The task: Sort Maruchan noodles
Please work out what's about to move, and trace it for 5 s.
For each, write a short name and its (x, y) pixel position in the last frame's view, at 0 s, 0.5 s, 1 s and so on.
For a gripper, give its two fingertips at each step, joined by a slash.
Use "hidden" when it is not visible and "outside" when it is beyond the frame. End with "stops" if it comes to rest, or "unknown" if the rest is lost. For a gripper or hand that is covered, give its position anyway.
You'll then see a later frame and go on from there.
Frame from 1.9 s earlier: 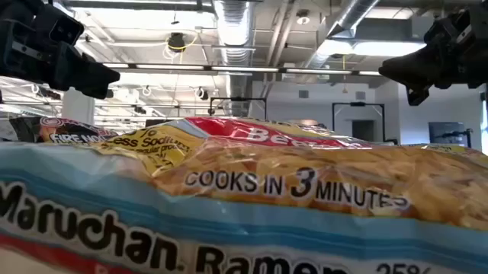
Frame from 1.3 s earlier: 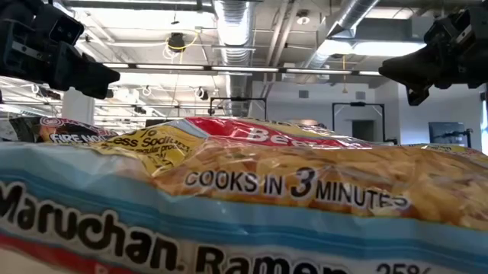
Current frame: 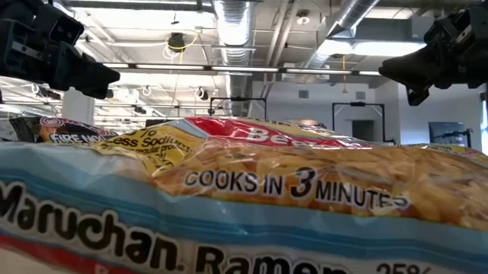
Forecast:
robot's left gripper: (115, 75)/(115, 75) (115, 75)/(115, 75) (115, 75)/(115, 75) (115, 75)/(115, 75) (115, 75)/(115, 75) (115, 75)/(115, 75) (115, 75)/(115, 75) (112, 73)/(112, 73) (116, 76)/(116, 76) (120, 77)/(120, 77) (132, 81)/(132, 81)

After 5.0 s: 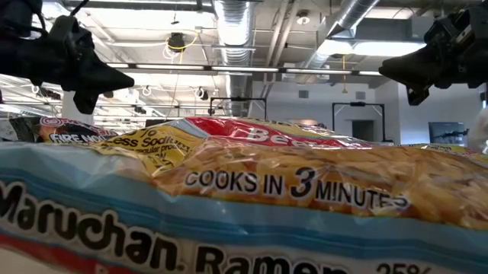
robot's left gripper: (132, 81)/(132, 81) (132, 82)/(132, 82) (132, 84)/(131, 79) (134, 57)/(133, 47) (127, 35)/(127, 22) (131, 18)/(131, 4) (126, 31)/(127, 19) (127, 53)/(130, 43) (124, 71)/(129, 58) (95, 90)/(104, 77) (89, 101)/(100, 90)
robot's right gripper: (383, 65)/(378, 72) (383, 65)/(378, 72) (383, 65)/(378, 72) (382, 63)/(378, 71) (389, 22)/(384, 30) (391, 14)/(386, 22) (391, 14)/(386, 22) (388, 22)/(384, 29) (386, 32)/(381, 38) (384, 41)/(380, 47) (384, 45)/(379, 51)

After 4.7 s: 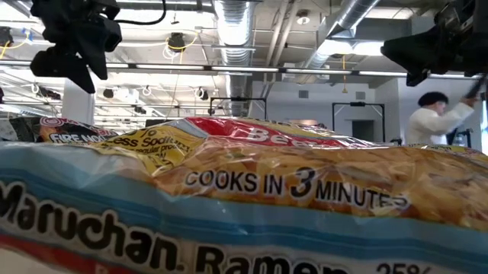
black Fire Noodle packet: (69, 142) (69, 142) (69, 142) (69, 142) (69, 143) (72, 145) (84, 141) (106, 131) (122, 123) (127, 119) (130, 120)
robot's left gripper: (94, 91)/(104, 79) (85, 106)/(96, 95) (82, 120)/(93, 112) (80, 134)/(91, 128) (84, 141)/(94, 134) (89, 140)/(91, 138) (99, 133)/(100, 133) (123, 117)/(123, 117) (138, 104)/(138, 104) (141, 102)/(141, 102) (143, 104)/(143, 104)

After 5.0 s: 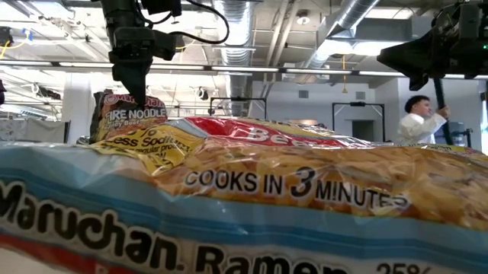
black Fire Noodle packet: (130, 120) (143, 111) (157, 101) hidden hidden hidden hidden hidden hidden hidden hidden
robot's left gripper: (143, 104)/(143, 104) (152, 97)/(152, 97) (165, 80)/(165, 80) (179, 100)/(179, 100) (177, 113)/(177, 113) (188, 112)/(188, 112) (194, 135)/(194, 135) (190, 148)/(190, 148) (181, 161)/(181, 161) (184, 161)/(184, 161) (187, 134)/(187, 134)

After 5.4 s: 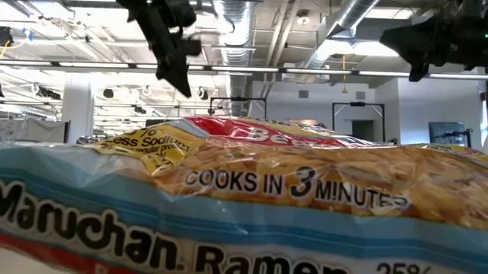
robot's left gripper: (190, 95)/(190, 95) (200, 64)/(200, 64) (203, 60)/(203, 60) stops
robot's right gripper: (384, 30)/(380, 37) outside outside (384, 19)/(385, 34) (395, 59)/(397, 74) (427, 104)/(428, 112) (439, 138)/(440, 141) (461, 172)/(459, 168) (470, 180)/(469, 177) (472, 178)/(472, 178) (401, 145)/(401, 145)

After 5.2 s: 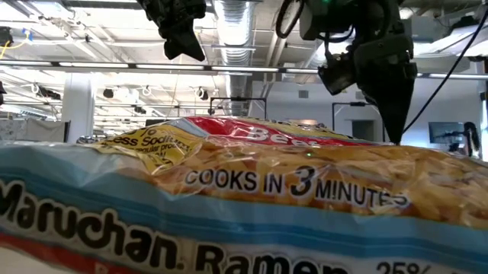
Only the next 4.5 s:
green and red noodle packet: hidden hidden (418, 164) hidden hidden (368, 111) (361, 115) (351, 122) (341, 128) (339, 133)
robot's right gripper: (397, 140)/(397, 141) (419, 132)/(413, 139) (412, 158)/(410, 160) (418, 188)/(417, 185) (408, 178)/(408, 178) (373, 112)/(373, 112) (328, 78)/(329, 78) (326, 90)/(326, 89) (332, 114)/(333, 113) (337, 135)/(337, 134)

